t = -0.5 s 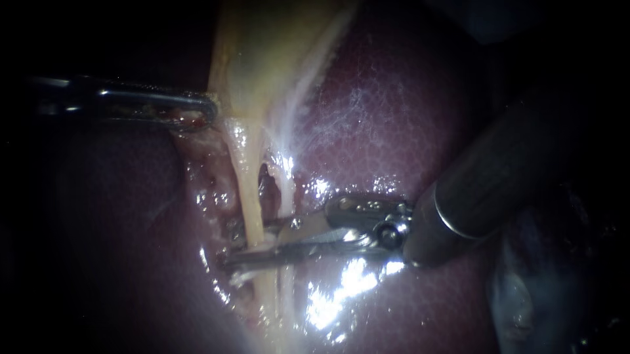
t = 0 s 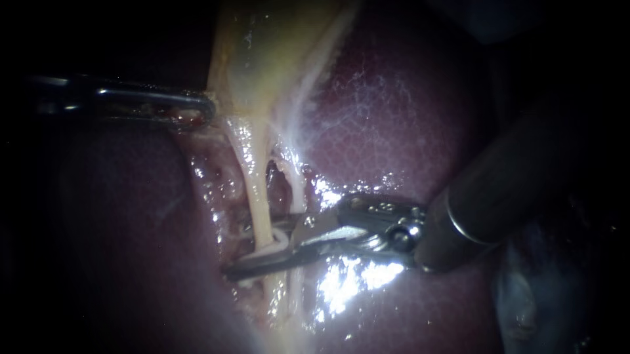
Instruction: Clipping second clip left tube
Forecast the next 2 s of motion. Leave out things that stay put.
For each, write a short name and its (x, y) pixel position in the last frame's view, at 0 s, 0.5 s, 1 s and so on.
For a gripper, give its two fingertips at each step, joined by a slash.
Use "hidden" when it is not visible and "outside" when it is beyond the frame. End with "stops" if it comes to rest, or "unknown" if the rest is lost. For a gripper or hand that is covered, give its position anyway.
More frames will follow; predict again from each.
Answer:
white surgical clip: (262, 250) (273, 241) (266, 255) (258, 265) (259, 253)
right gripper: (239, 224)/(225, 274) (249, 223)/(240, 267) (236, 242)/(239, 285) (222, 257)/(233, 297) (222, 248)/(230, 280)

